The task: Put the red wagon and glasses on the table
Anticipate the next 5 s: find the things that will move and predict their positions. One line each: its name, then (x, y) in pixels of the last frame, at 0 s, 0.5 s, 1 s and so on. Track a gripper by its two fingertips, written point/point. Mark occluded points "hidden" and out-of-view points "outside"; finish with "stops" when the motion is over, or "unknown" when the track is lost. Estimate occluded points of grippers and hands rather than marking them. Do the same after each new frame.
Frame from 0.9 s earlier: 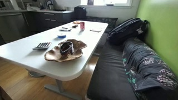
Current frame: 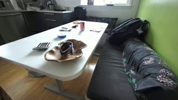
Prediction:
black robot gripper: outside outside (34, 24)/(38, 21) (34, 25)/(38, 22) (41, 27)/(46, 23) (54, 30)/(60, 25) (58, 36)/(65, 32) (61, 41)/(70, 39) (64, 46)/(75, 46) (66, 48)/(76, 47) (66, 51)/(77, 50)

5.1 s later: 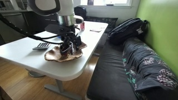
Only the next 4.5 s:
red toy wagon: (65, 52) (68, 53) (68, 50) (64, 42) (51, 26) (40, 27) (42, 30) (45, 34) (46, 35) (46, 35)
dark sunglasses: (67, 48) (71, 48) (70, 45) (65, 35) (51, 19) (41, 21) (43, 25) (47, 29) (48, 31) (48, 33)
black robot gripper: (66, 51)/(77, 51) (69, 52)/(75, 51) (69, 49)/(73, 48) (65, 40)/(69, 39) (50, 24)/(54, 23) (39, 25)/(43, 24) (41, 29)/(45, 28) (45, 33)/(48, 32) (45, 32)/(50, 31) (45, 22)/(52, 22)

